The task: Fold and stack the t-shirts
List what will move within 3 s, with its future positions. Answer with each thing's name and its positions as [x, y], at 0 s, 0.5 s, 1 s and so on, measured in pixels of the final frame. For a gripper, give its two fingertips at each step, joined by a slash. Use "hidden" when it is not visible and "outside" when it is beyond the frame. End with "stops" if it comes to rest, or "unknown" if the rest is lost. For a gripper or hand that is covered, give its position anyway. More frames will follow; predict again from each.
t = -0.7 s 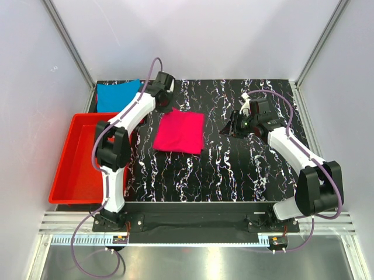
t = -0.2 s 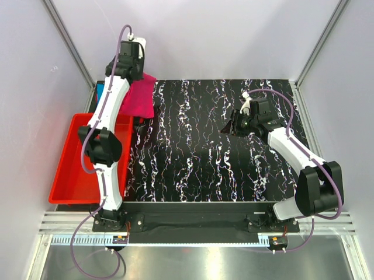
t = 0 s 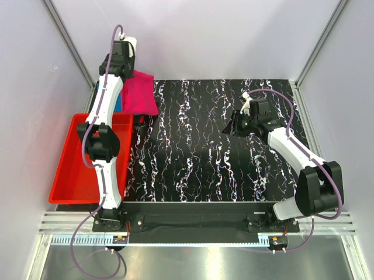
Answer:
folded pink t-shirt: [138, 94] [127, 93] [124, 92] stops
robot's left gripper: [125, 73]/[125, 73] [108, 76]/[108, 76] [105, 74]/[105, 74] [95, 77]/[108, 76] [118, 65]/[137, 66] [153, 121]/[167, 127] [152, 124]/[165, 131]
robot's right gripper: [223, 132]/[228, 133] [225, 130]/[230, 131] [226, 130]/[231, 131] [225, 130]/[232, 131] [222, 123]/[238, 125] [220, 123]/[234, 127] [224, 124]/[238, 128]

